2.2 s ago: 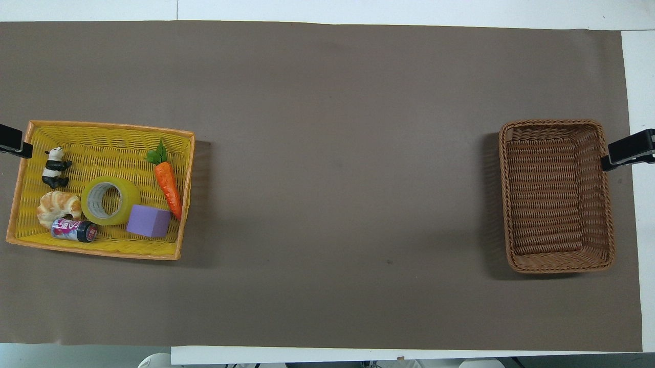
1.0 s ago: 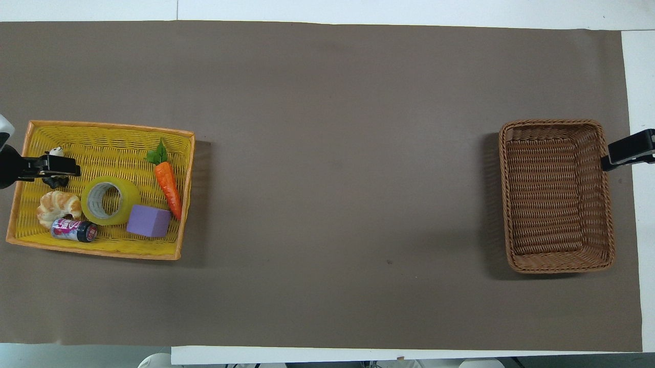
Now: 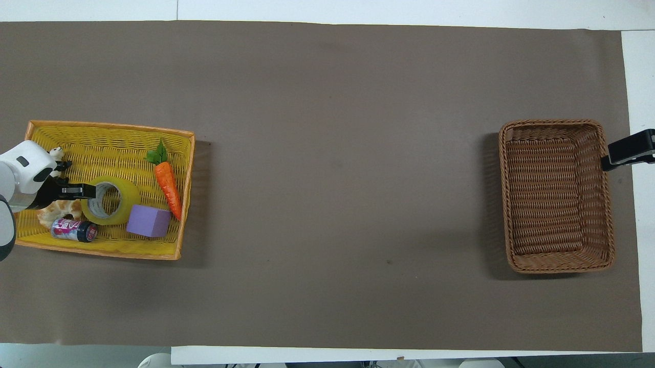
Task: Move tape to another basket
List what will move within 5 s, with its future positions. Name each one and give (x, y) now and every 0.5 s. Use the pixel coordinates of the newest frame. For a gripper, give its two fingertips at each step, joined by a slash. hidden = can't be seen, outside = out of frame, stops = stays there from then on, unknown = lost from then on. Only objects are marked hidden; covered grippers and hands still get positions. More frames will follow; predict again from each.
yellow tape roll: (111, 200) (111, 200) (111, 200) (111, 201) (111, 204) (111, 205) (127, 165) (204, 145) (267, 147) (260, 143) (259, 146)
robot's left gripper: (91, 193)/(74, 194) (95, 196)/(81, 197) (99, 202)/(85, 203) (101, 207)/(89, 207) (101, 207)/(91, 208) (100, 206)/(92, 206) (74, 158)/(64, 159) (215, 147)/(206, 149) (249, 151)/(240, 153) (243, 148)/(234, 151) (243, 151)/(234, 154)
robot's right gripper: outside/(606, 164) outside/(606, 164) outside/(606, 164) outside/(606, 164) outside/(606, 164) outside/(606, 164) outside/(606, 164) outside/(606, 164) outside/(607, 177) (586, 160)/(546, 162) (421, 125)/(394, 112)

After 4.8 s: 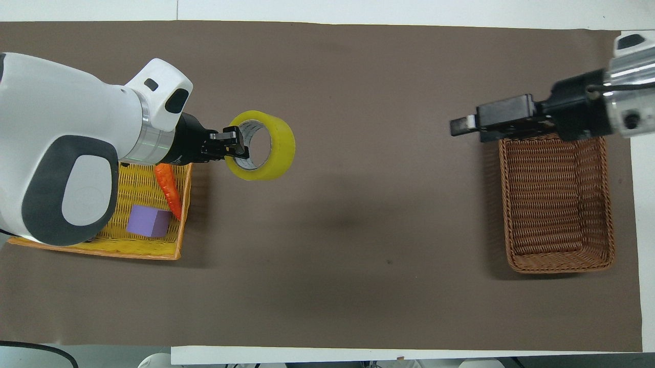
yellow tape roll: (259, 146) (259, 146) (259, 146) (259, 146) (258, 148) (259, 148) (292, 140) (402, 130) (546, 168) (546, 194) (546, 200)
robot's left gripper: (244, 151)/(234, 154) (243, 151)/(234, 154) (243, 151)/(234, 154) (243, 152)/(234, 154) (243, 153)/(234, 155) (243, 152)/(229, 156) (149, 141)/(104, 155) (34, 145)/outside (36, 148)/outside (18, 145)/outside (25, 146)/outside
robot's right gripper: (481, 135)/(453, 129) (348, 132)/(319, 117) (314, 135)/(285, 118) (297, 143)/(264, 129) (289, 144)/(270, 136) (289, 145)/(270, 137) (297, 144)/(279, 137) (439, 130)/(429, 122) (573, 170)/(567, 166) (567, 193)/(561, 191) (567, 198)/(559, 198)

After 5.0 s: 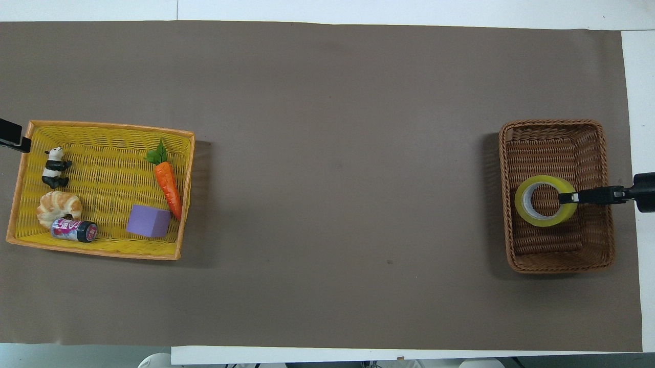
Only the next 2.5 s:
robot's left gripper: (25, 146)/outside (48, 149)/outside stops
robot's right gripper: (567, 199)/(560, 198) (581, 195)/(567, 197) (605, 168)/(581, 180) (631, 175)/(587, 179) (650, 170)/(595, 173) (644, 169)/(588, 169)

